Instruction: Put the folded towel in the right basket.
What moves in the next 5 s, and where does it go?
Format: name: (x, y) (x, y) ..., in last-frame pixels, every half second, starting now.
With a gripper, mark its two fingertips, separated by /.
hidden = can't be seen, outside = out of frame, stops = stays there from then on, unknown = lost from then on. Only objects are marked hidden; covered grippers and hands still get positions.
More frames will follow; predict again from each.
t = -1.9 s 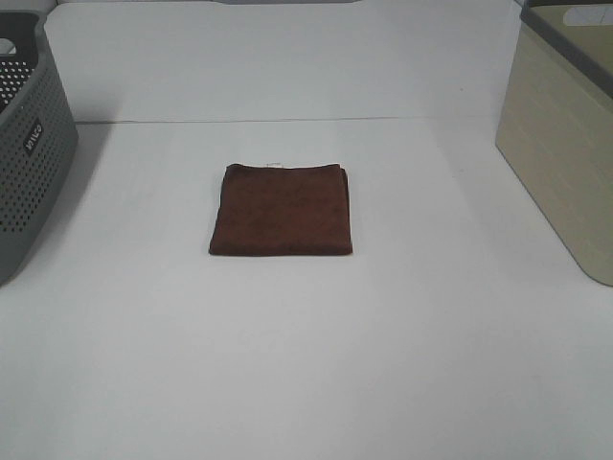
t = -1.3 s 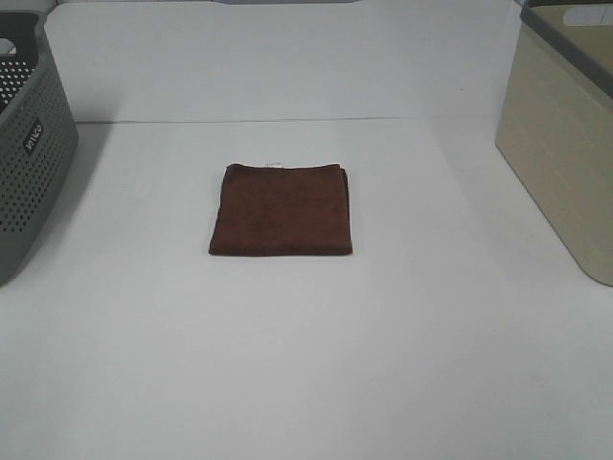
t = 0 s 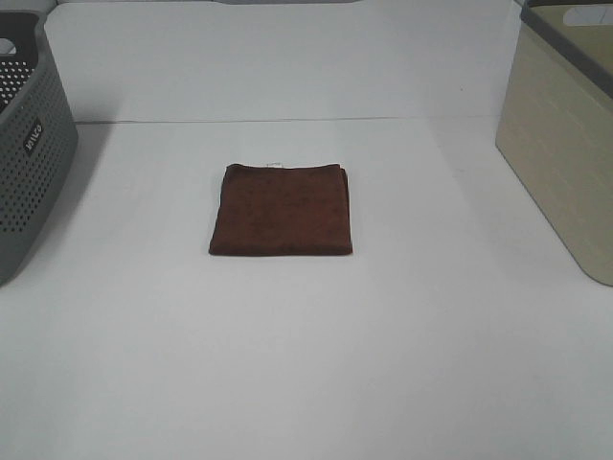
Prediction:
folded brown towel: (283, 211) (283, 211) (283, 211) (283, 211) (283, 211) (283, 211) (283, 211) (283, 211) (272, 212) (252, 214) (342, 144)
black robot gripper: outside outside outside outside outside (333, 151)/(401, 163) (311, 182)/(369, 193) (303, 187)/(358, 204) (298, 195)/(336, 208) (294, 204)/(302, 204) (332, 99)/(337, 99)

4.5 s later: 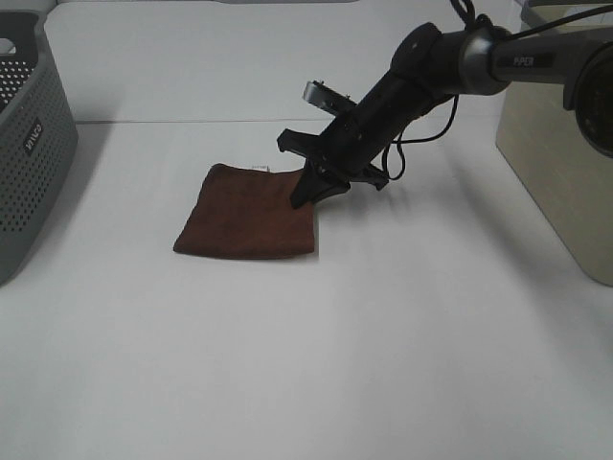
folded brown towel: (251, 214) (349, 139) (471, 34) (572, 30) hidden hidden hidden hidden hidden hidden hidden
black robot gripper: (294, 205)/(300, 204) (334, 92)/(339, 92) outside outside outside outside outside outside outside outside outside

